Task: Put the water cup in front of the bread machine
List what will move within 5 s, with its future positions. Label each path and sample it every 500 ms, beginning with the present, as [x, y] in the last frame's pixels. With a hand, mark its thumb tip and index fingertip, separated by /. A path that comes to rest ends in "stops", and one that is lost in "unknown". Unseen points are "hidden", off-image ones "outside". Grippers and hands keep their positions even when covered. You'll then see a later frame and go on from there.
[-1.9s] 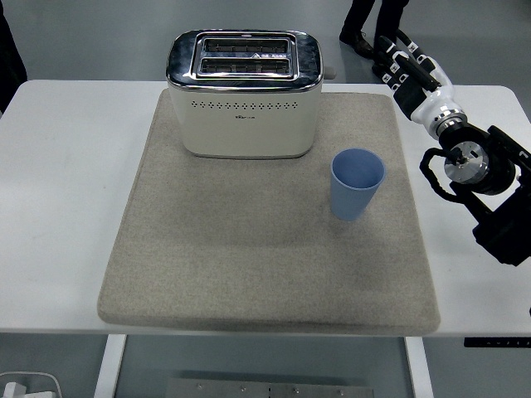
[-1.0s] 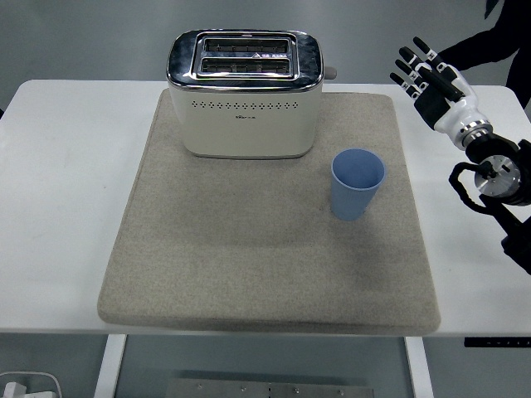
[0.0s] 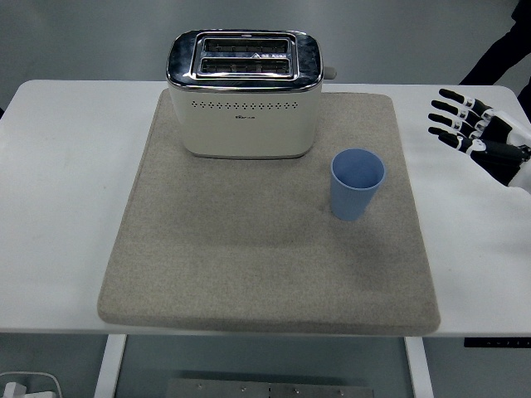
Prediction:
blue plastic cup: [356, 182] [356, 182] [356, 182] [355, 182] [353, 182] [351, 182] [349, 183] [346, 184] [341, 187] [335, 182] [301, 171]
black and white robot hand: [440, 137]/[441, 92] [415, 192]/[413, 135] [388, 203]/[388, 145] [373, 205]/[373, 147] [361, 203]/[363, 146] [351, 200]/[352, 144] [341, 197]/[343, 141] [332, 194]/[335, 140] [326, 193]/[327, 148] [321, 185]/[322, 159] [286, 175]/[287, 149]

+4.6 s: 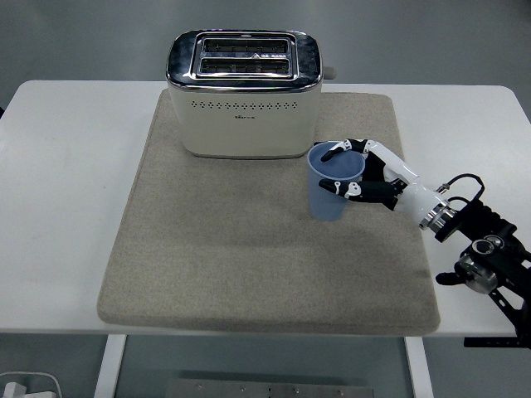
blue plastic cup: [334, 179] [293, 169] [254, 165] [232, 170] [232, 177] [236, 185] [240, 189] [240, 186] [243, 185] [248, 187] [249, 187]
black and white robot hand: [319, 182]/[322, 159] [278, 173]/[279, 147] [238, 169]/[238, 141] [213, 174]/[215, 145] [213, 180]/[214, 152] [216, 189]/[218, 159] [220, 193]/[223, 154] [221, 191]/[226, 137] [221, 186]/[228, 128] [220, 179]/[228, 118] [223, 161]/[232, 99]

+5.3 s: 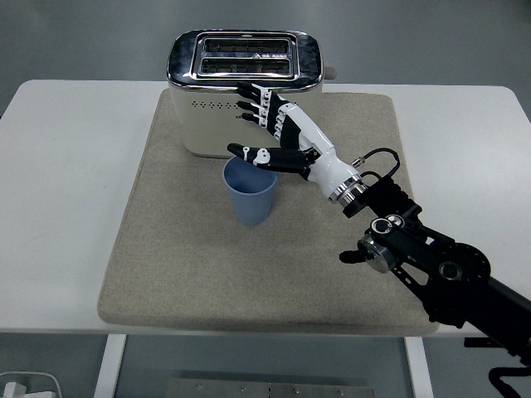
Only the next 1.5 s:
black and white robot hand: [228, 147]/[237, 85] [313, 109]/[327, 48] [371, 110]/[363, 71] [397, 87]/[388, 56]

